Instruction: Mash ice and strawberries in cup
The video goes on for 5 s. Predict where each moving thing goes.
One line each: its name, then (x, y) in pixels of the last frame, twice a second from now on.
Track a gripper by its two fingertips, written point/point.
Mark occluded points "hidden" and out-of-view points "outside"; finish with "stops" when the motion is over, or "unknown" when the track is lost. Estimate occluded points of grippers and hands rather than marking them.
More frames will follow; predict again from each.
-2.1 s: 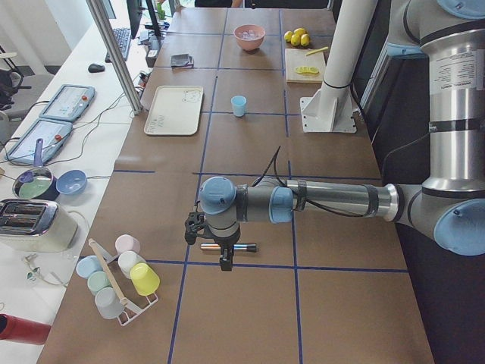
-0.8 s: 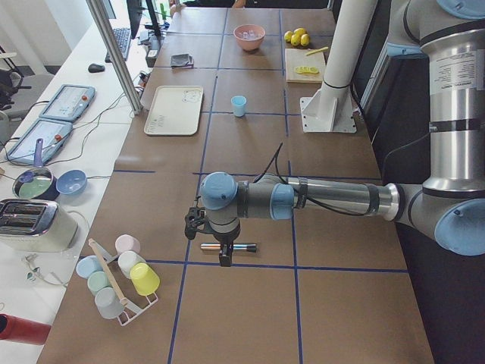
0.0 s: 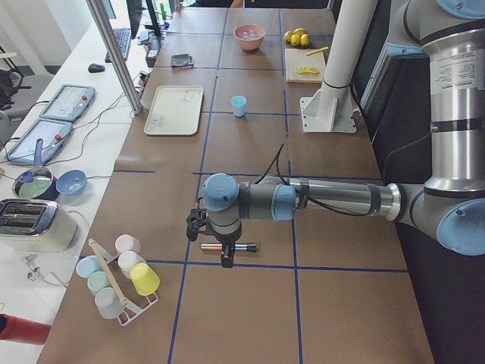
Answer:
robot's right gripper: (254, 10)/(253, 5) (251, 22)/(255, 17) (250, 36)/(257, 30) (251, 40)/(258, 34) (252, 42)/(259, 37) (252, 42)/(258, 37) (251, 42)/(257, 37) (250, 42)/(257, 37) stops

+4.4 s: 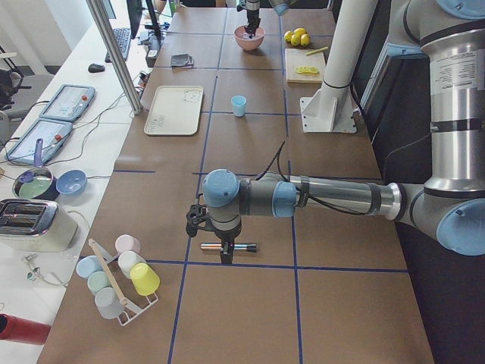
robot's left gripper: (229, 259)/(233, 232) (229, 258)/(232, 231) (229, 257)/(232, 230) (228, 256)/(232, 229) (228, 255)/(232, 228) (228, 248)/(233, 222) (229, 245)/(233, 219) (230, 244)/(234, 217) (230, 243)/(235, 217) (233, 240)/(237, 214) (232, 237)/(237, 211)
robot's right gripper: (252, 42)/(255, 39) (252, 41)/(254, 39) (244, 40)/(246, 38) (237, 54)/(240, 53) (241, 79)/(245, 79) (241, 95)/(245, 94) (239, 97)/(243, 97) (237, 97)/(245, 95) (237, 72)/(246, 70) (243, 46)/(247, 41) (247, 32)/(246, 27)

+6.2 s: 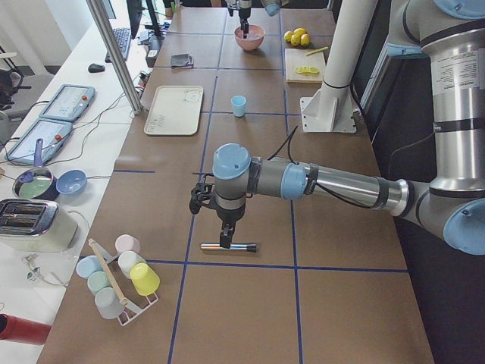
robot's right gripper: (246, 41)/(243, 34) (249, 41)/(246, 34) (249, 42)/(247, 36) (247, 41)/(246, 39) (243, 40)/(242, 39) (242, 64)/(243, 63) (240, 91)/(242, 90) (242, 100)/(243, 98) (241, 100)/(245, 96) (240, 98)/(246, 93) (239, 70)/(244, 67)

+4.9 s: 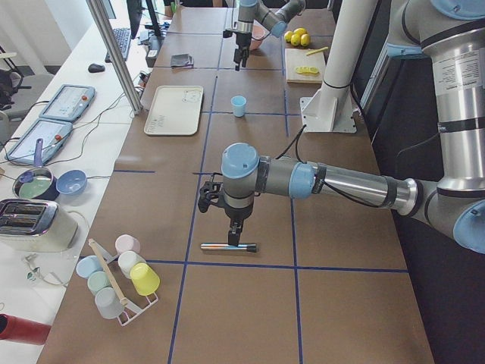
robot's left gripper: (235, 243)/(241, 218) (230, 236)/(237, 212) (229, 232)/(236, 208) (228, 231)/(236, 207) (228, 229)/(236, 205) stops
robot's right gripper: (239, 75)/(245, 71) (241, 47)/(245, 44) (246, 35)/(248, 30) (251, 34)/(250, 27) (253, 36)/(251, 29) (255, 39)/(252, 32) (255, 39)/(253, 34) (255, 39)/(254, 37) (251, 37)/(250, 36) (243, 49)/(243, 48) (244, 73)/(245, 72)

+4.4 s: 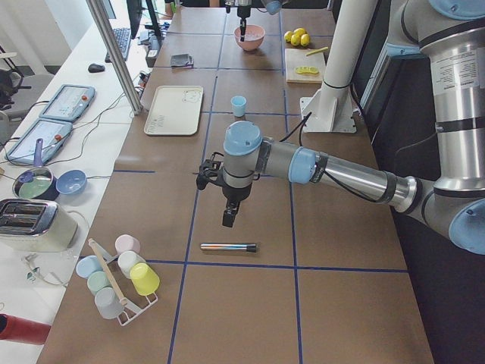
robot's left gripper: (229, 225)/(238, 201) (230, 226)/(238, 202) (230, 226)/(238, 202) (230, 226)/(238, 203) (232, 228)/(240, 204) (232, 228)/(240, 204) (232, 227)/(240, 204) (236, 203)/(241, 182) (236, 191)/(240, 174) (228, 198)/(231, 181) (232, 203)/(234, 186)
robot's right gripper: (244, 44)/(244, 42) (244, 66)/(245, 65) (243, 93)/(245, 92) (245, 102)/(246, 100) (244, 102)/(247, 100) (243, 101)/(246, 98) (240, 70)/(245, 66) (242, 44)/(245, 40) stops

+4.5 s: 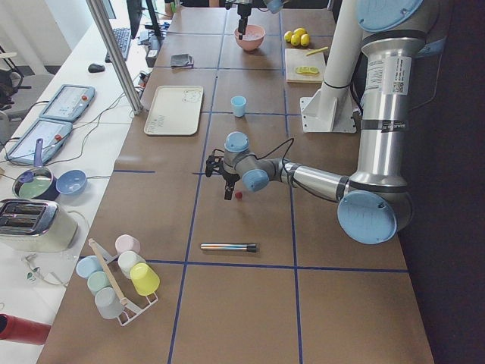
robot's left gripper: (228, 198)/(231, 181) (232, 203)/(235, 186) (235, 206)/(237, 188) (237, 205)/(240, 188) (238, 201)/(240, 191) (240, 181)/(241, 175) (238, 121)/(238, 115) (241, 98)/(241, 92) (242, 98)/(242, 92) (241, 98)/(242, 92) (240, 102)/(240, 89)

